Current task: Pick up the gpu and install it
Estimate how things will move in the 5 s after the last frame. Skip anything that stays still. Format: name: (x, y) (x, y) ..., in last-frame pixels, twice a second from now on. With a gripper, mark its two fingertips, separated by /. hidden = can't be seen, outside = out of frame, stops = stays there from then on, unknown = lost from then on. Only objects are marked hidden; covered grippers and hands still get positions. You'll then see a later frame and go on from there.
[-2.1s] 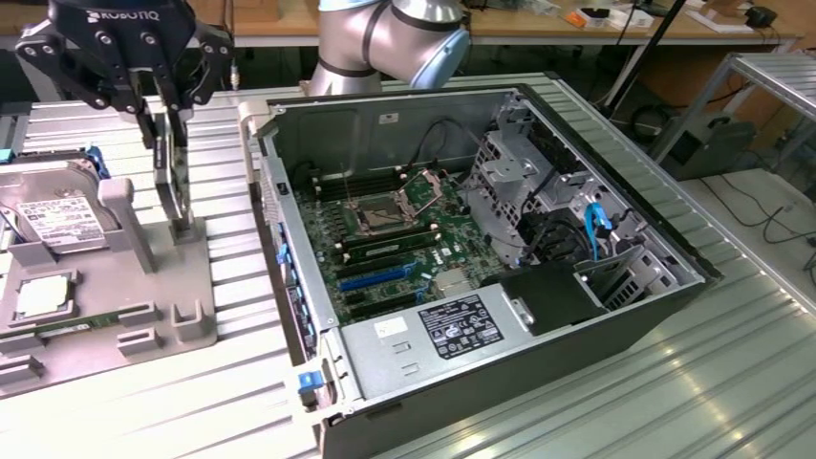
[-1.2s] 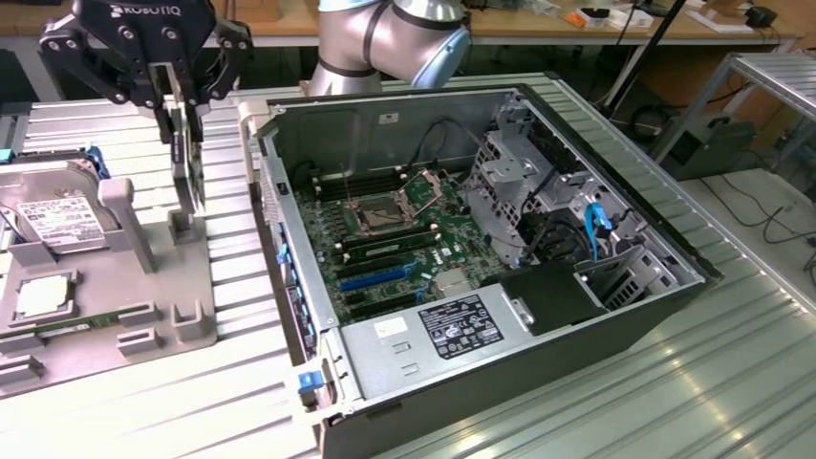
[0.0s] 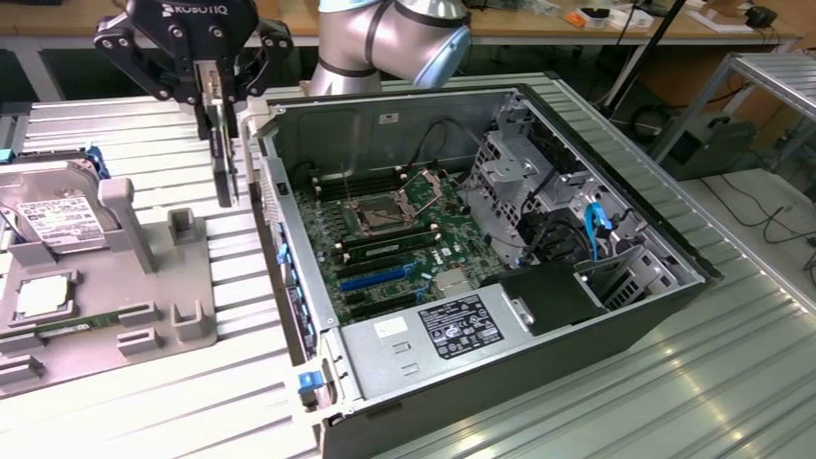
graphics card: (222, 144) (237, 143) (252, 141) (267, 139) (281, 137) (300, 136) (316, 135) (332, 134) (348, 133) (363, 132) (378, 131)
gripper: (228, 129)/(207, 130) (245, 128)/(225, 129) (256, 127)/(236, 129) (274, 126)/(255, 127) (286, 125)/(267, 126) (303, 124)/(284, 125) (316, 123)/(298, 124) (338, 122)/(320, 123) (355, 121)/(339, 122) (375, 120)/(359, 121) (387, 119)/(371, 120)

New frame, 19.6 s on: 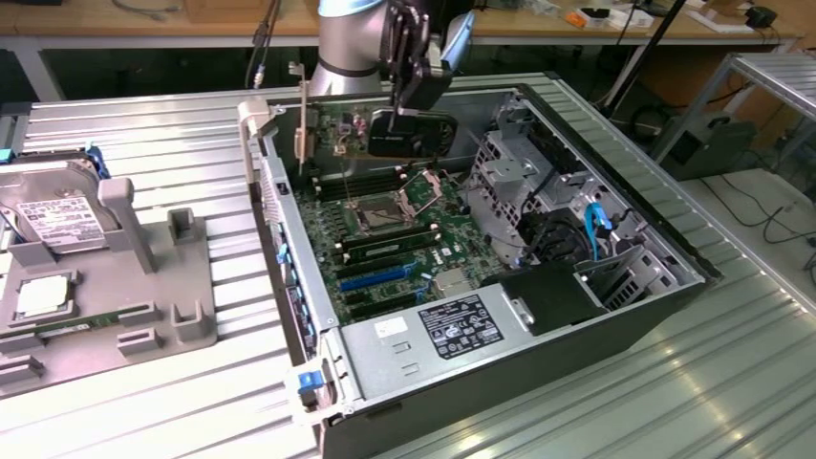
graphics card: (377, 131) (377, 135) (377, 138) (377, 140) (377, 141) (377, 143) (377, 145) (377, 147) stops

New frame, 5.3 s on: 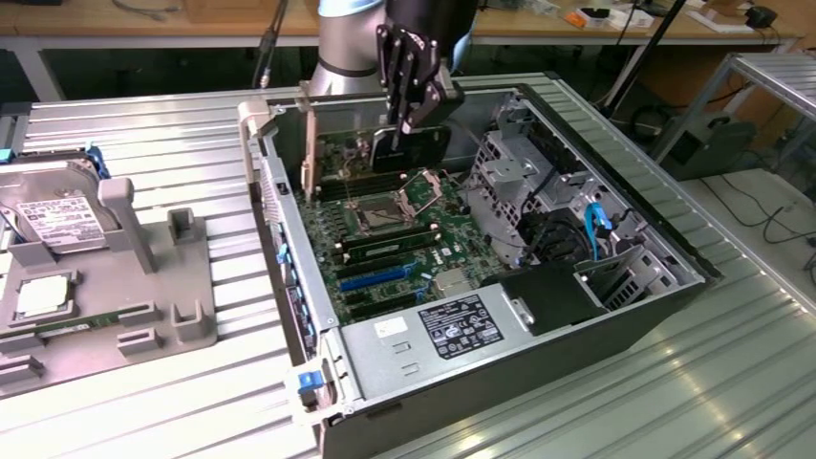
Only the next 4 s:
graphics card: (377, 154) (379, 158) (380, 162) (379, 166) (378, 173) (377, 179) (377, 184) (377, 189) (377, 193)
gripper: (393, 133)/(400, 143) (395, 136)/(401, 146) (395, 140)/(401, 150) (394, 144)/(401, 154) (393, 152)/(399, 162) (392, 158)/(398, 168) (392, 162)/(397, 172) (391, 167)/(397, 177) (391, 171)/(397, 181)

